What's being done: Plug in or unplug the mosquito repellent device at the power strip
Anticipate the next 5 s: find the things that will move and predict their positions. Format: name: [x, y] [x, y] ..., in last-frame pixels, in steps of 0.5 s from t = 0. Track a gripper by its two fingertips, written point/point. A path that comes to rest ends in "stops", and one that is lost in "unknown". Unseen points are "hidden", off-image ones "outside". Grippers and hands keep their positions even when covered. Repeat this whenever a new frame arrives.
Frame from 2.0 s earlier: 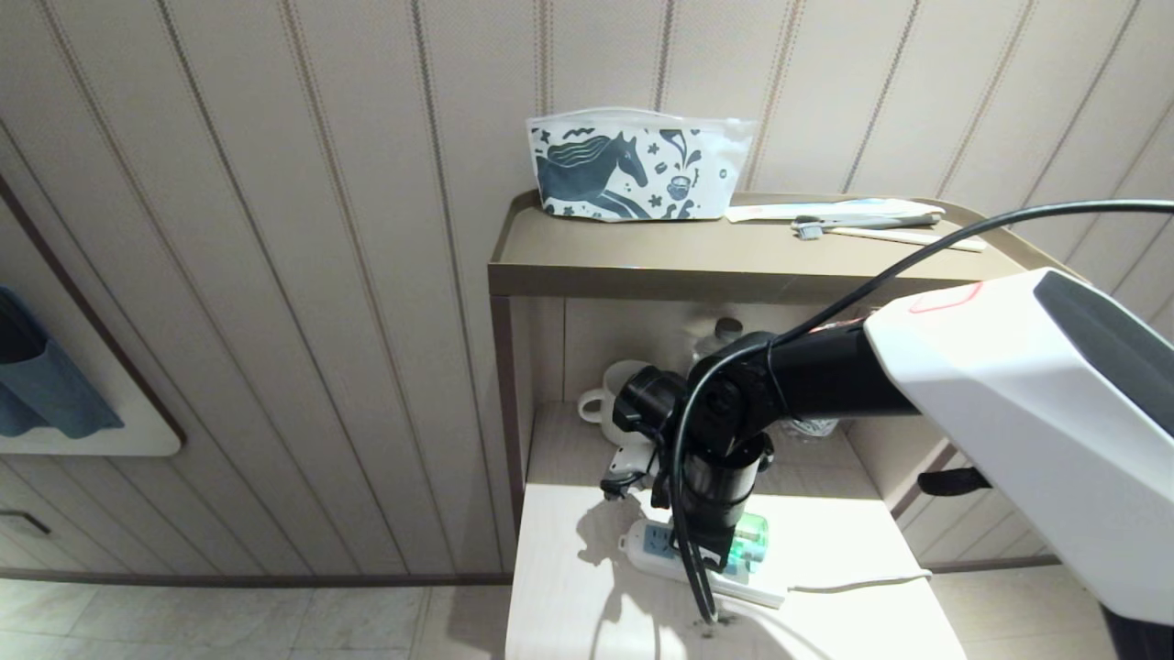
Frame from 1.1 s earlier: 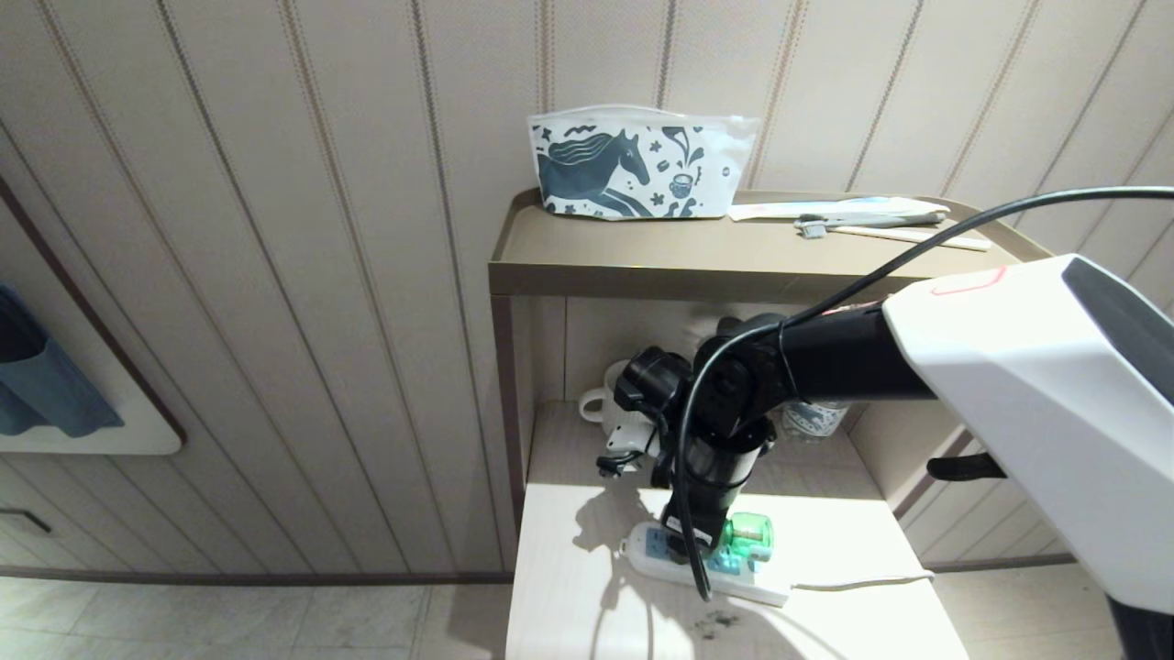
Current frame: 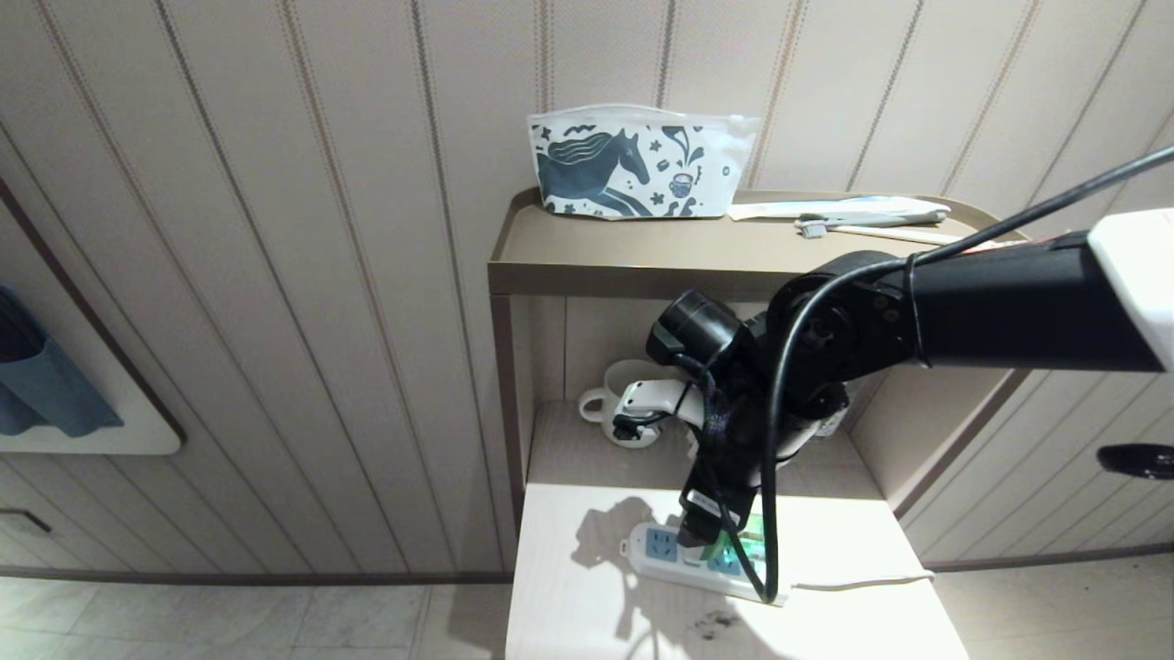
robot's right gripper: [687, 548]/[718, 460] [710, 535]/[734, 469] [840, 514]/[841, 510] [1114, 608]/[1115, 603] [1141, 653]/[1144, 650] outside outside stops

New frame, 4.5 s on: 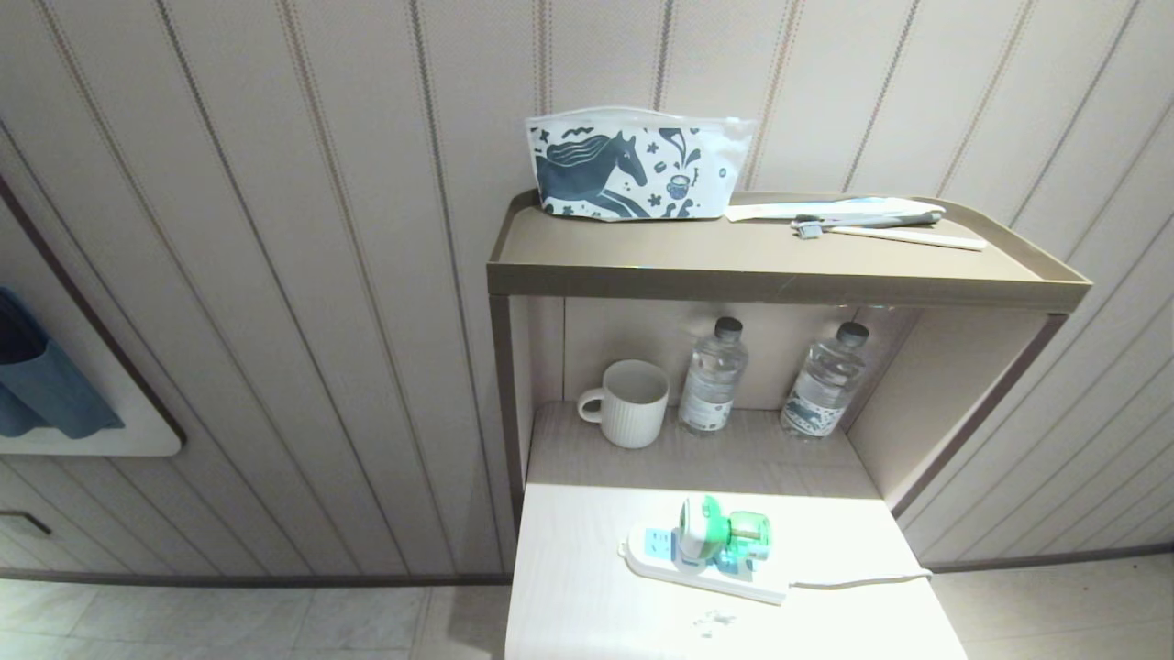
robot's right gripper: outside outside outside outside outside outside outside outside outside [973, 440]/[975, 439] [876, 480]/[878, 477]

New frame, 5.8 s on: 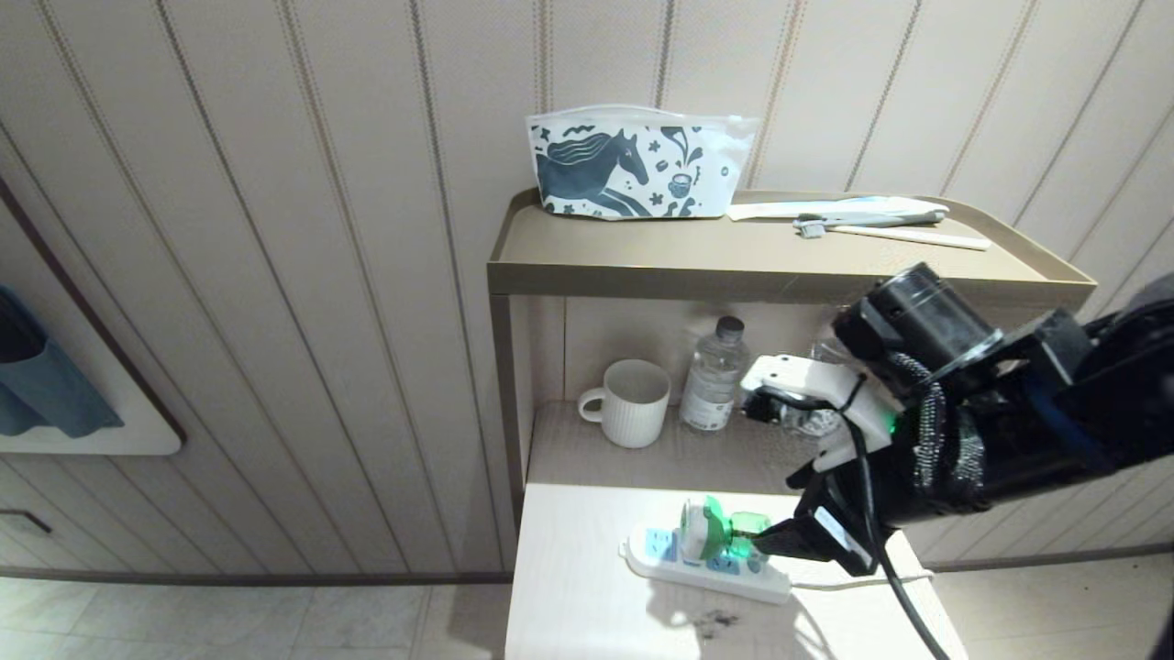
robot's right gripper: [760, 551]/[793, 488] [713, 532]/[743, 456] [718, 537]/[734, 449] [722, 561]/[734, 468] [715, 575]/[726, 482] [695, 571]/[707, 482] [686, 574]/[693, 485] [710, 581]/[708, 487] [709, 576]/[706, 482] [705, 579]/[701, 487] [699, 557]/[697, 508]

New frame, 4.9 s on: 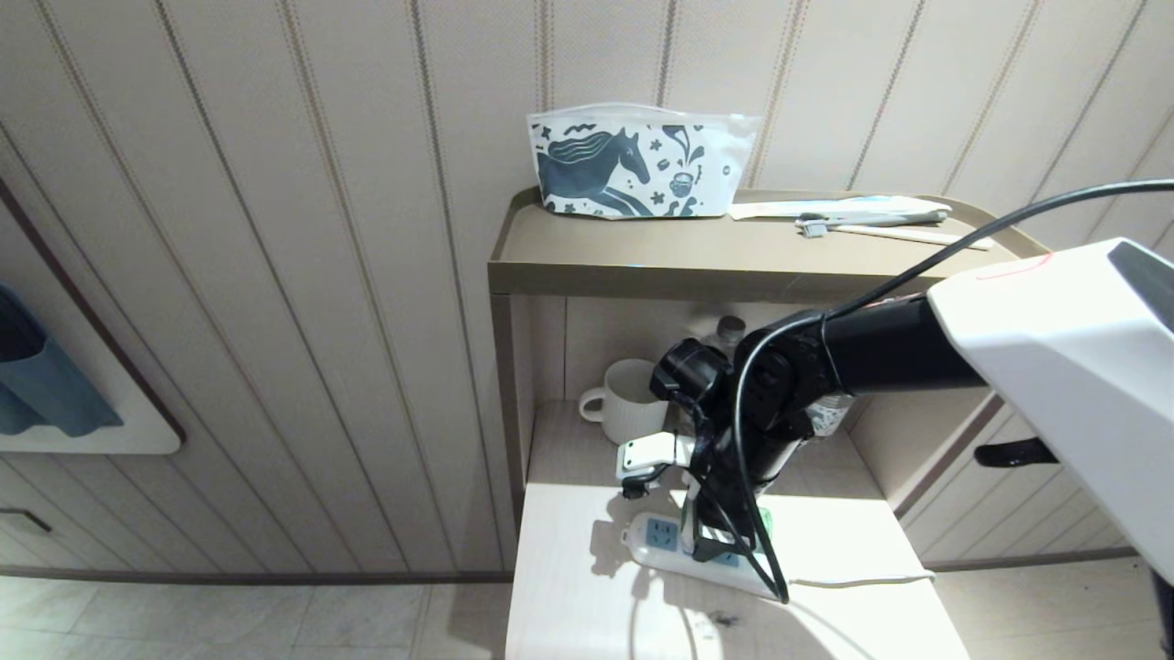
green and white mosquito repellent device: [725, 526] [723, 526] [716, 529] [706, 532] [703, 532] [699, 530] [693, 525] [684, 519] stops
white power strip: [704, 556] [703, 556] [695, 557] [684, 560] [681, 560] [677, 558] [672, 553] [664, 546] stops
robot's left gripper: outside outside outside [184, 555]/[186, 556] [420, 565]/[422, 566] [545, 558]/[547, 559] [571, 549]/[573, 550] [583, 537]/[585, 537] [594, 542]/[596, 543] [593, 533]/[595, 533] [577, 512]/[579, 512]
robot's right gripper: [700, 560]/[698, 507] [697, 559]/[696, 511] [689, 566]/[687, 516] [681, 574]/[677, 521] [677, 572]/[675, 519] [673, 567]/[672, 516] [666, 564]/[666, 513] [651, 556]/[654, 507] stops

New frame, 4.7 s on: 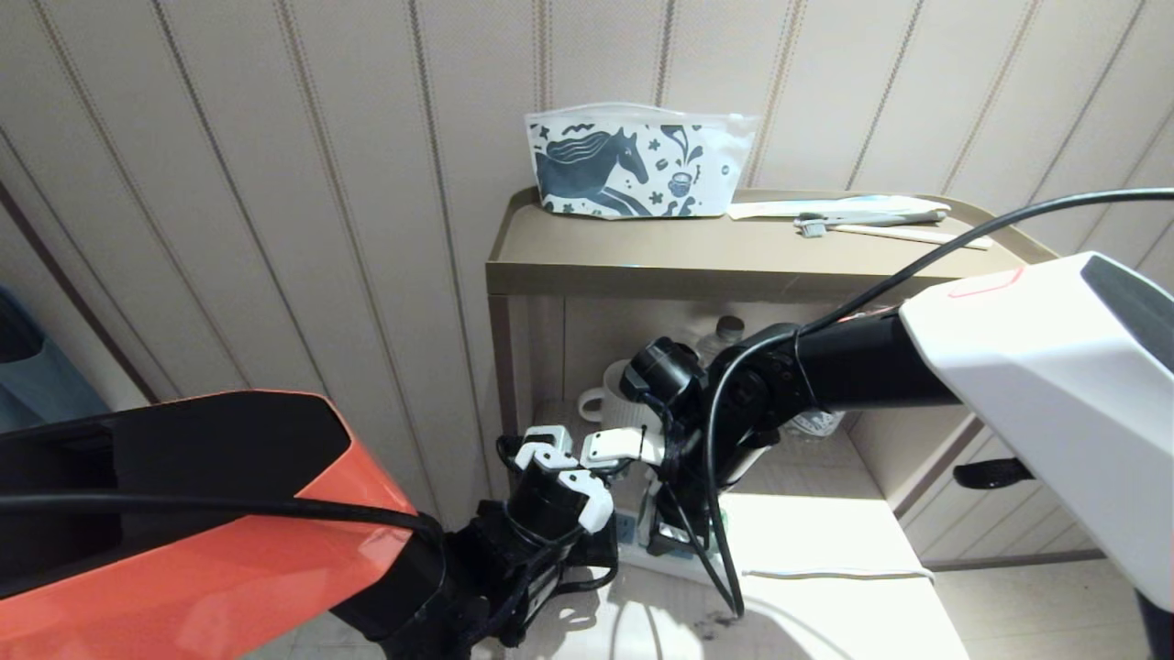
robot's left gripper: [589, 518]/[591, 518] [568, 530]/[570, 530] [594, 523]/[596, 522] [603, 552]/[605, 552] [605, 548]/[607, 547] [582, 583]/[584, 583] [619, 585]/[621, 585] [633, 558]/[635, 558] [614, 543]/[616, 543] [610, 531]/[611, 530] [613, 517]/[615, 517]
robot's right gripper: [652, 554]/[656, 507] [650, 553]/[656, 506] [648, 551]/[654, 505] [650, 553]/[656, 507] [651, 553]/[657, 507] [652, 538]/[659, 493] [647, 534]/[655, 490] stops

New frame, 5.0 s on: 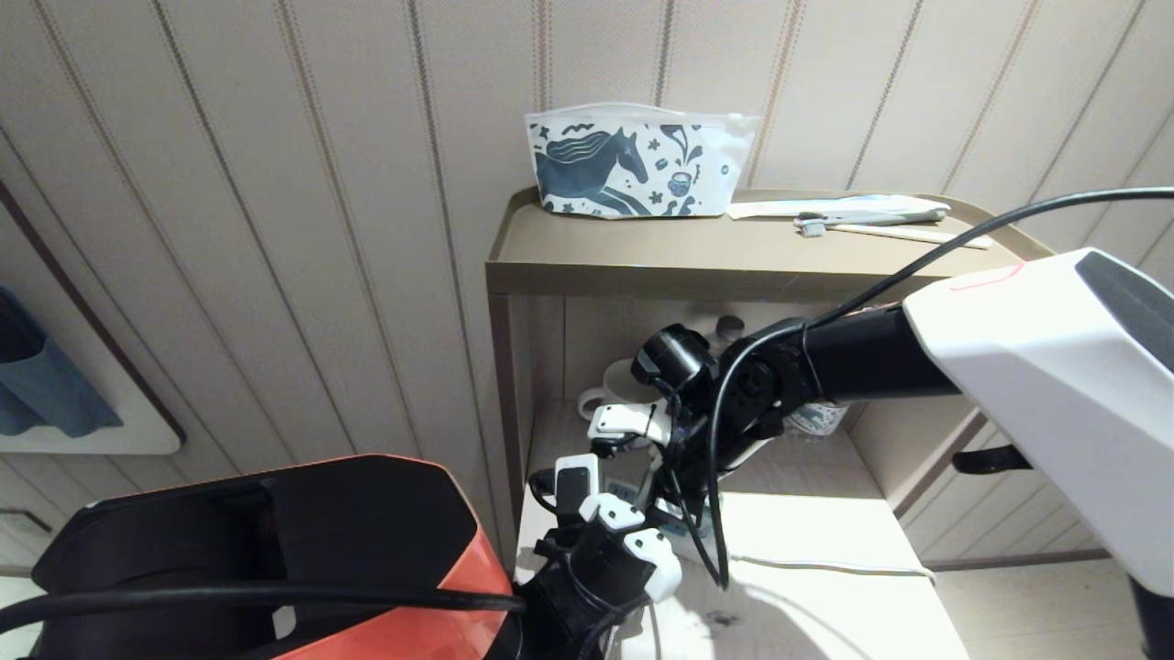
robot's left gripper: [613, 517]/[615, 517] [586, 504]/[588, 503] [579, 501]/[581, 500] [588, 497]/[590, 497] [601, 504]/[602, 504] [612, 517]/[614, 517] [616, 525]/[618, 525] [615, 529]/[617, 529] [615, 538]/[617, 538] [613, 528]/[615, 528] [604, 494]/[606, 494]
robot's right gripper: [646, 530]/[655, 486] [646, 535]/[657, 492] [654, 530]/[667, 489] [651, 528]/[664, 488] [651, 528]/[664, 488] [650, 526]/[664, 486] [649, 524]/[663, 484] [650, 521]/[664, 481] [647, 504]/[662, 464] [649, 503]/[663, 462] [654, 513]/[668, 472]

